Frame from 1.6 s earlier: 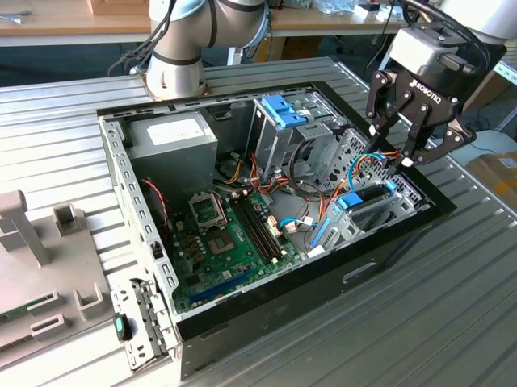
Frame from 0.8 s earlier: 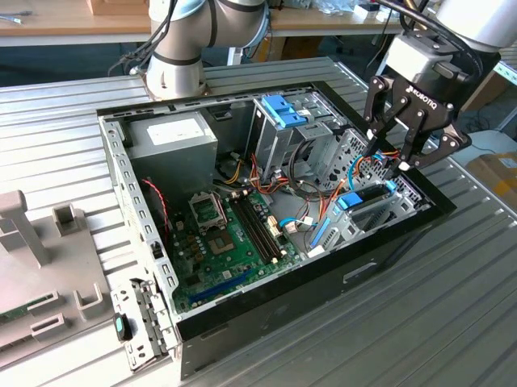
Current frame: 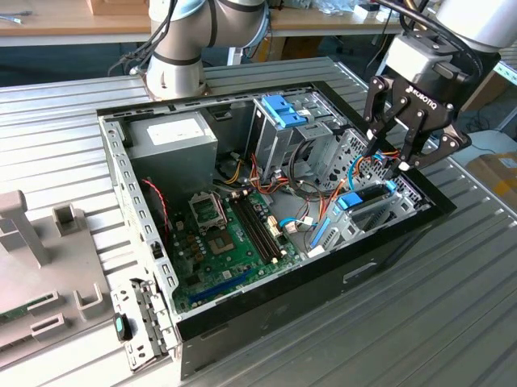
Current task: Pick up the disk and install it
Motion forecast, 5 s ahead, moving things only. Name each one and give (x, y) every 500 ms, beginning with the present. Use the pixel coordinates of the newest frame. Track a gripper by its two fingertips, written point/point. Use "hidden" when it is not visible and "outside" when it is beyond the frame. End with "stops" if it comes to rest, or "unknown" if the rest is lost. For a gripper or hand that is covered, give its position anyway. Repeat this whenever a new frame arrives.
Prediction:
gripper: (372, 155)/(392, 174) (372, 153)/(393, 173) (371, 154)/(394, 172) (370, 155)/(394, 172) (370, 156)/(396, 171) (375, 155)/(401, 169) (381, 153)/(407, 167) (385, 152)/(411, 165) (390, 150)/(416, 163) (394, 149)/(420, 161) (396, 149)/(422, 160)

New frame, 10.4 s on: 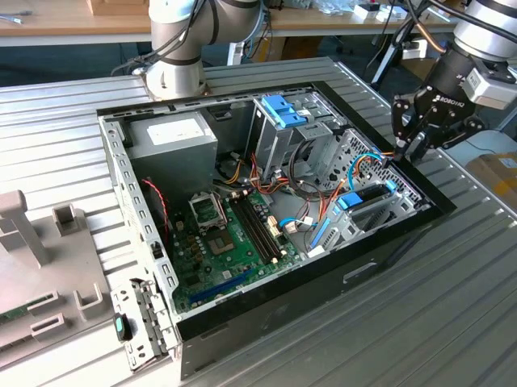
gripper: (398, 154)/(415, 159) (401, 155)/(411, 158) (399, 153)/(409, 156) (399, 154)/(409, 156) (402, 154)/(406, 156) (402, 155)/(406, 156) (402, 154)/(406, 155) (406, 149)/(410, 150) (407, 148)/(411, 149) (404, 149)/(408, 150) (399, 151)/(403, 152)

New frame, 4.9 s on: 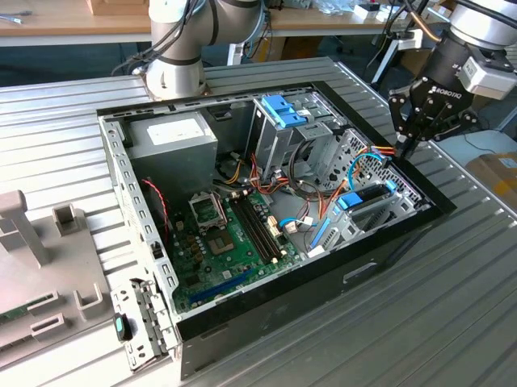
black SATA power connector with colored wires: (401, 156) (398, 156) (397, 157) (395, 157) (393, 158) (391, 158) stops
gripper: (400, 151)/(404, 152) (398, 152)/(402, 153) (395, 152)/(400, 153) (395, 152)/(399, 154) (394, 153)/(399, 155) (394, 153)/(398, 155) (391, 154)/(395, 157) stops

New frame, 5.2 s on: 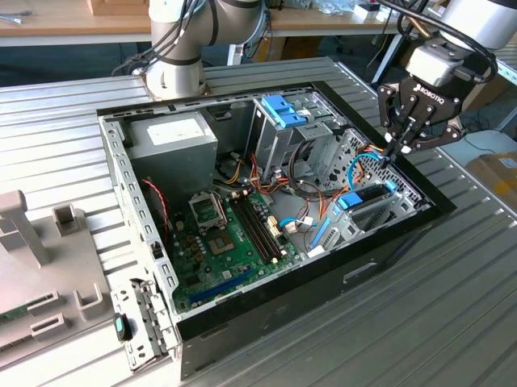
black SATA power connector with colored wires: (388, 158) (388, 158) (386, 159) (380, 163) (378, 166) (377, 169) (377, 171) (377, 174) (376, 176) stops
gripper: (390, 155)/(393, 157) (390, 155)/(393, 157) (389, 155)/(392, 158) (381, 159)/(385, 162) (379, 162)/(382, 164) (379, 171)/(382, 174) stops

